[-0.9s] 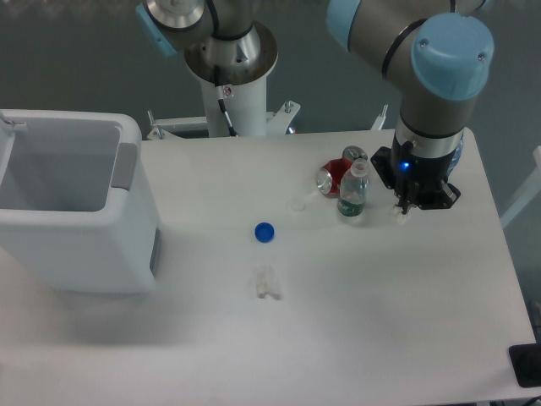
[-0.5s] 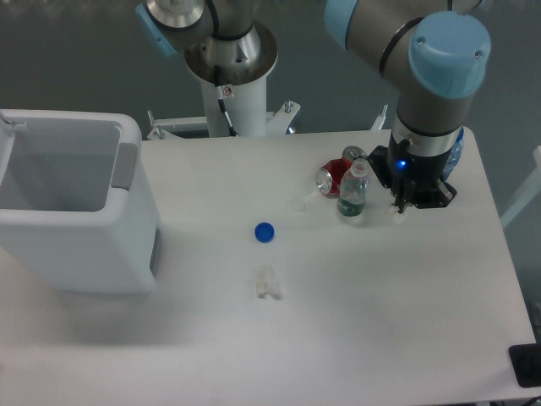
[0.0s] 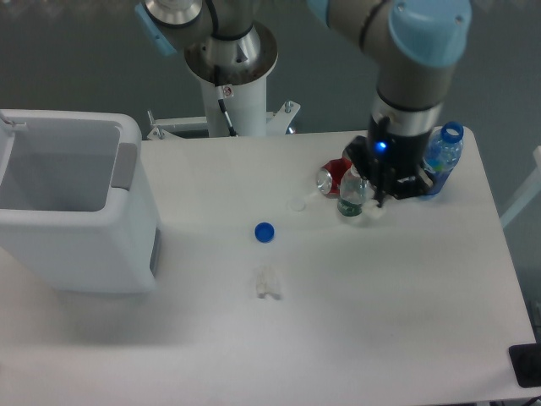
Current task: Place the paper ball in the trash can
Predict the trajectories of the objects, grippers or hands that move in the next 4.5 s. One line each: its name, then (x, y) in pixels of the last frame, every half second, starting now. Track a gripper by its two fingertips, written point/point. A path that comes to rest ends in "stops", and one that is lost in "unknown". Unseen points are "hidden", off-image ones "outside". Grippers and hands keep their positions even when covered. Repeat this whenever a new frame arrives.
white crumpled paper ball: (374, 209) (296, 183) (181, 164) (87, 154) (57, 159) hidden hidden hidden hidden hidden
gripper: (383, 206)/(383, 206) (308, 173)/(308, 173) (192, 157)/(192, 157) (96, 150)/(96, 150) (70, 159)/(67, 155) (78, 173)/(48, 134) (135, 178)/(102, 140) (287, 185)/(243, 156) (379, 213)/(337, 183) (406, 247)/(366, 216)

